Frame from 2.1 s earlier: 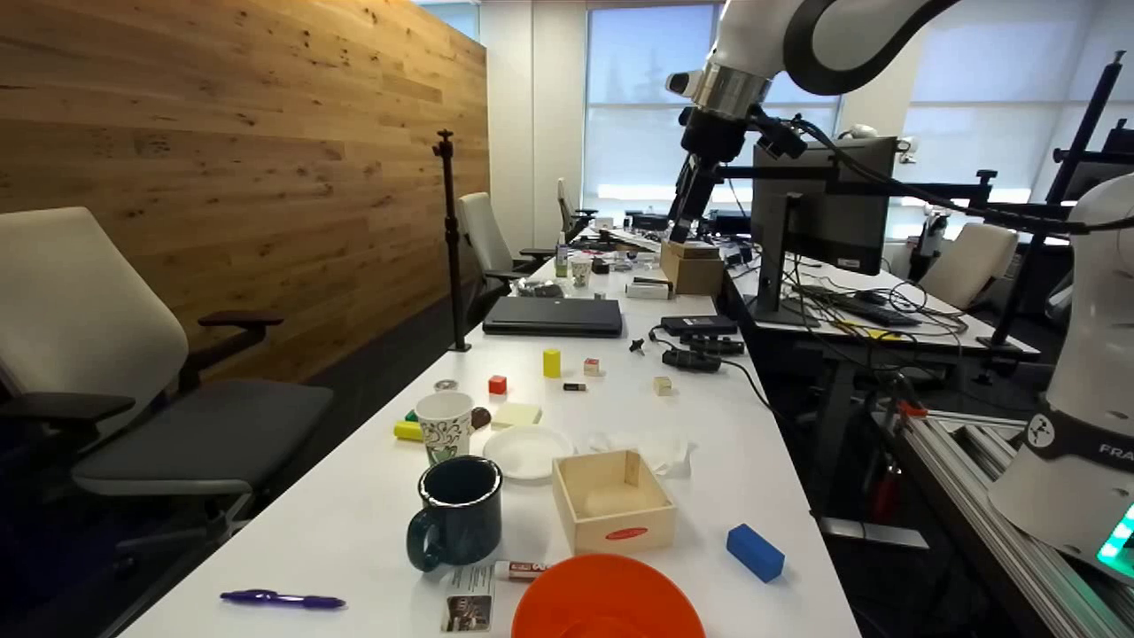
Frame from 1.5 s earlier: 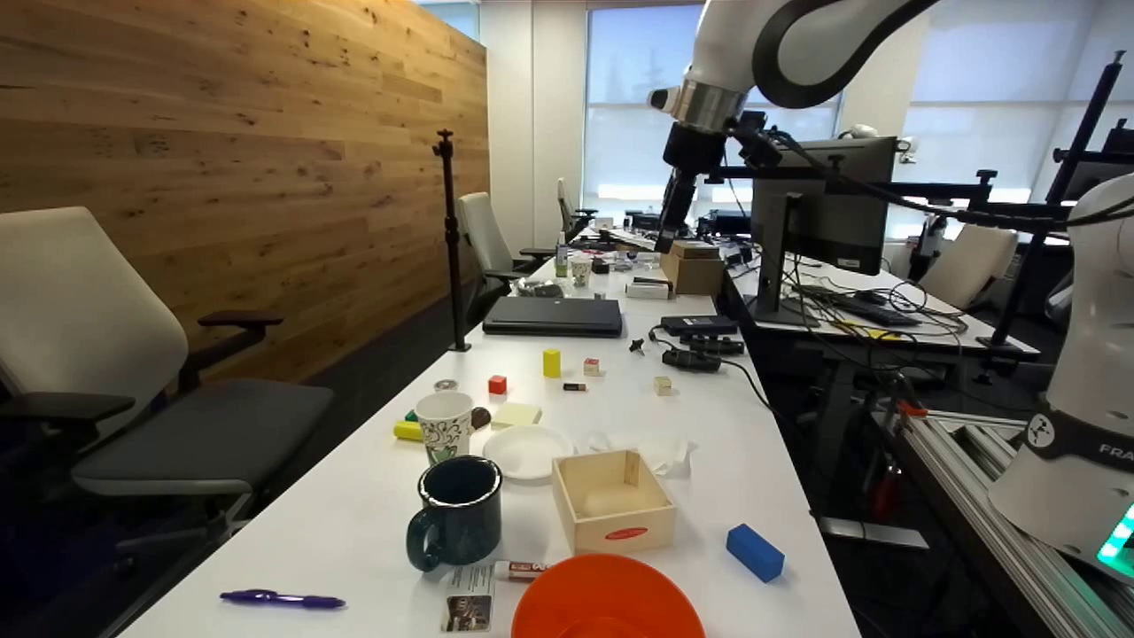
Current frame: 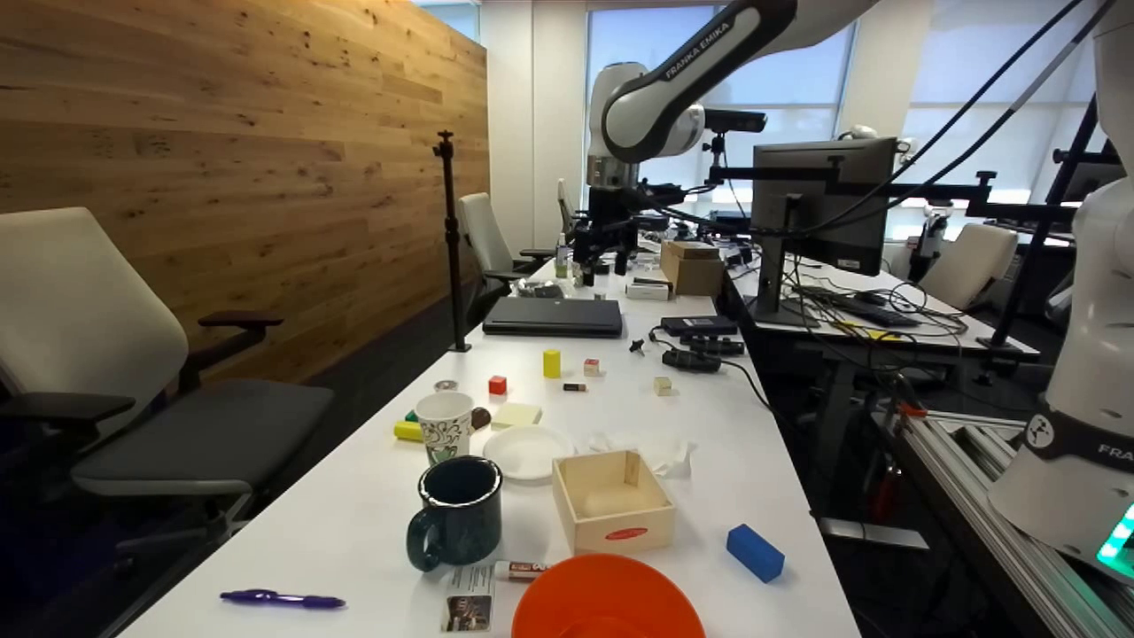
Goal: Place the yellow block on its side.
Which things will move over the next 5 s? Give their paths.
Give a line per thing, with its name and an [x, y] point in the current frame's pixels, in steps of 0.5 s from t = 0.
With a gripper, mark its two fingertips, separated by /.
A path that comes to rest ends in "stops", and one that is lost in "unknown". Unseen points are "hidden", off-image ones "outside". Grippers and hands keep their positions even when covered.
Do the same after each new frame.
gripper: [619, 274]/[590, 285] [602, 288]/[570, 297] [594, 301]/[559, 309] [597, 312]/[561, 318] [582, 323]/[545, 327] [578, 325]/[541, 328] [580, 327]/[544, 331] [575, 332]/[542, 338] [564, 349]/[535, 356] [553, 348]/[539, 351] [547, 349]/[546, 349]

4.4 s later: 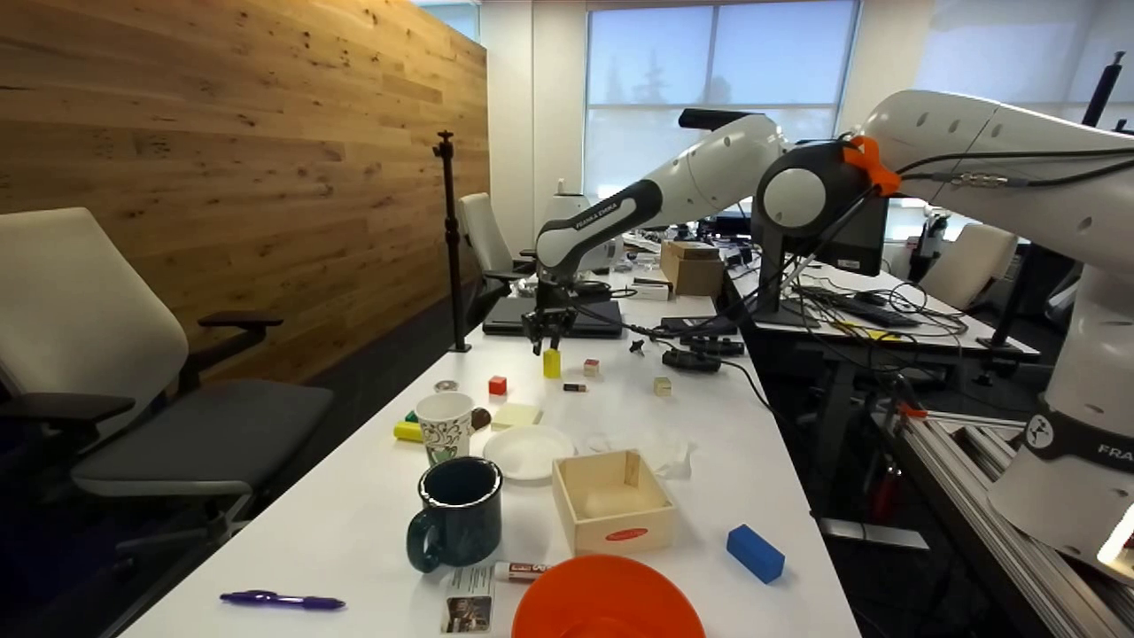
gripper: [555, 349]/[538, 353] [547, 349]/[546, 349] [552, 337]/[542, 339] [570, 330]/[540, 331] [573, 340]/[535, 341] [579, 344]/[542, 345] [572, 351]/[554, 352] [563, 351]/[562, 351] [570, 350]/[554, 351] [579, 350]/[544, 350] [574, 349]/[536, 347]

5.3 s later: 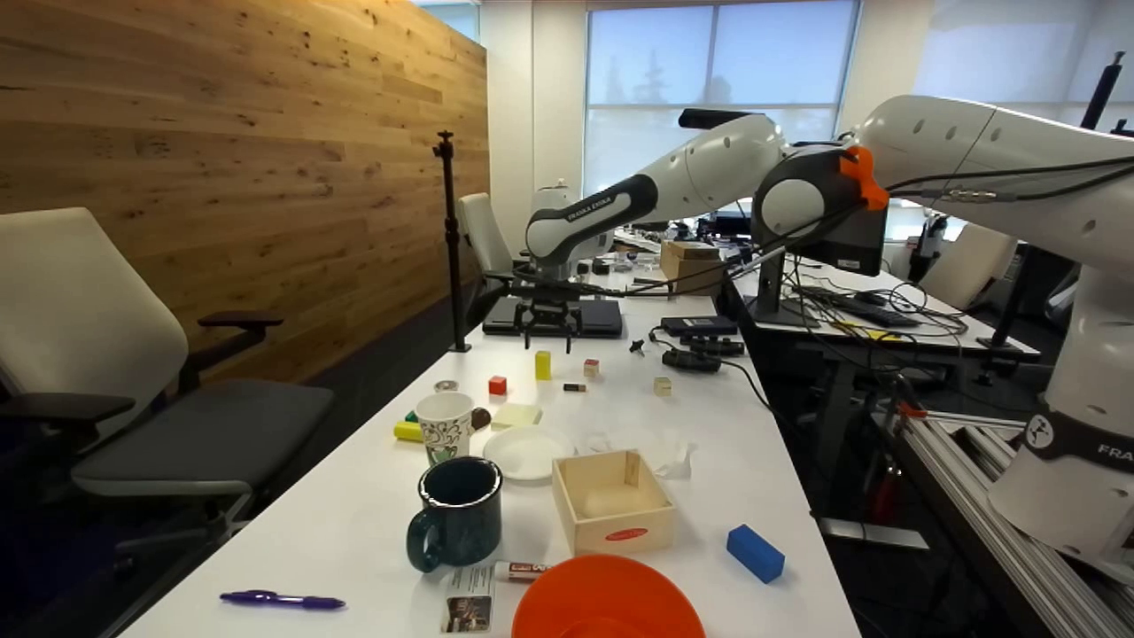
yellow block: [542, 365] [542, 365] [546, 365] [516, 340] [501, 353] [500, 362] [503, 369] stops
gripper: [568, 350]/[531, 347] [562, 355]/[535, 352] [555, 357]/[541, 355] [525, 334]/[512, 330] [509, 350]/[496, 347] [507, 355]/[494, 353] [532, 372]/[502, 371] [540, 351]/[504, 351] [552, 312]/[514, 315] [548, 296]/[510, 303] [547, 282]/[511, 290]

